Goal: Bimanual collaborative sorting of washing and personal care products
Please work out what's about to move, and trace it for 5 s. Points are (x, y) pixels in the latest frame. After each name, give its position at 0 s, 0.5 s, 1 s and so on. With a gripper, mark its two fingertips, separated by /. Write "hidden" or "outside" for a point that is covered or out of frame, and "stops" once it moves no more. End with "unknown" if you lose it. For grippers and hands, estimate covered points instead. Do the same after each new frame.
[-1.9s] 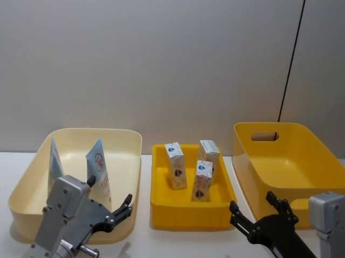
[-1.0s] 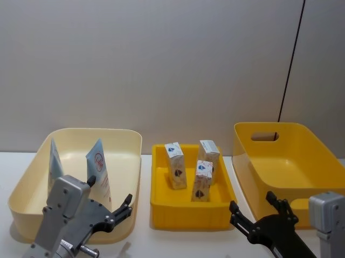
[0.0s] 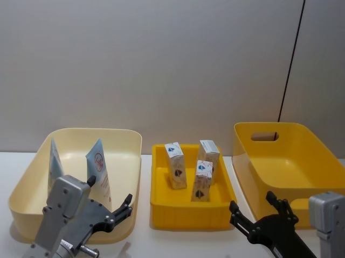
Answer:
blue and white cleanser tube: (99, 178) (99, 178) (99, 178) (99, 178) (99, 178) (98, 177) (93, 175) (96, 167) (111, 143) (137, 149) (163, 154)
robot's left gripper: (94, 176)/(129, 194) (87, 175)/(122, 192) (71, 174)/(107, 186) (75, 173)/(109, 184) (83, 169)/(115, 180) (84, 165)/(111, 174) (90, 166)/(103, 170) (94, 156)/(104, 159) (110, 132)/(119, 136) (139, 123)/(148, 127) (167, 141)/(175, 147)

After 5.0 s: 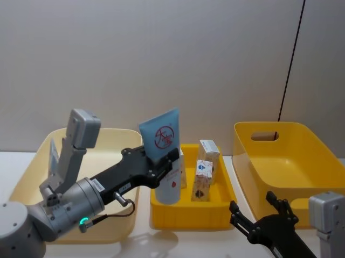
blue and white cleanser tube: (163, 154) (168, 162) (169, 164) (169, 164) (169, 164) (169, 164) (169, 164) (169, 165) (177, 161) (217, 143) (264, 122)
robot's left gripper: (167, 141)/(175, 147) (171, 149)/(180, 156) (173, 152)/(181, 158) (173, 153)/(181, 159) (173, 153)/(181, 159) (173, 153)/(181, 159) (173, 153)/(181, 159) (170, 149)/(187, 162) (165, 145)/(192, 167) stops
robot's right gripper: (232, 203)/(268, 193) (231, 203)/(267, 192) (220, 199)/(253, 185) (201, 201)/(231, 180) (178, 201)/(205, 177) (160, 199)/(188, 176) (153, 198)/(175, 180) (152, 197)/(170, 182) (159, 191)/(175, 179) (192, 169)/(208, 159) (241, 139)/(259, 131)

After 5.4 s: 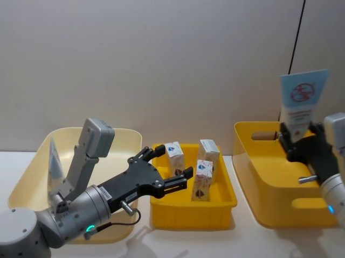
blue and white cleanser tube: (301, 105) (299, 124) (296, 143) (293, 162) (287, 174) (280, 187) (279, 192) stops
robot's left gripper: (164, 145)/(191, 167) (164, 145)/(191, 167) (164, 145)/(191, 167) (164, 145)/(191, 167) (164, 145)/(191, 167) (164, 145)/(191, 167) (164, 145)/(191, 167) (160, 148)/(187, 170) (137, 160)/(167, 180) (110, 171)/(143, 190) (94, 176)/(129, 194)
robot's right gripper: (281, 125)/(302, 118) (298, 133)/(319, 127) (288, 150)/(308, 144) (279, 159)/(308, 150) (275, 162)/(310, 152) (276, 156)/(311, 146) (281, 133)/(319, 123) (281, 126)/(319, 117) (261, 154)/(299, 145) (241, 187)/(277, 177) (232, 203)/(268, 192)

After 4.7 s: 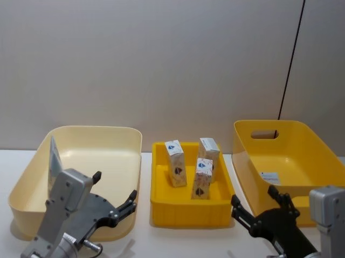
pink floral carton: (202, 182) (202, 182) (202, 182) (202, 182) (202, 182) (202, 182) (201, 181) (198, 179) (196, 173) (208, 148) (243, 121)
robot's left gripper: (101, 174)/(135, 192) (94, 176)/(128, 194) stops
robot's right gripper: (235, 198)/(271, 187) (232, 203)/(268, 193) (230, 197)/(266, 187) (213, 183)/(247, 174) (197, 177)/(229, 168) (190, 174)/(222, 167) (182, 173)/(211, 167) (185, 172)/(201, 168) (186, 168)/(200, 164) (192, 143)/(207, 139) (232, 107)/(249, 104)

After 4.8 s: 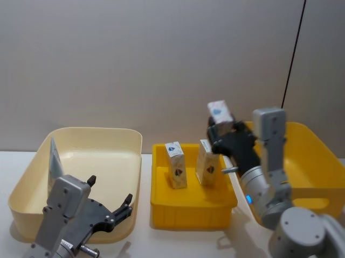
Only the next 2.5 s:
pink floral carton: (223, 127) (273, 112) (291, 132) (286, 149) (269, 163) (261, 166)
robot's right gripper: (212, 119)/(228, 116) (265, 102)/(283, 100) (287, 120)/(305, 119) (279, 139)/(295, 138) (268, 146)/(295, 145) (263, 147)/(299, 144)

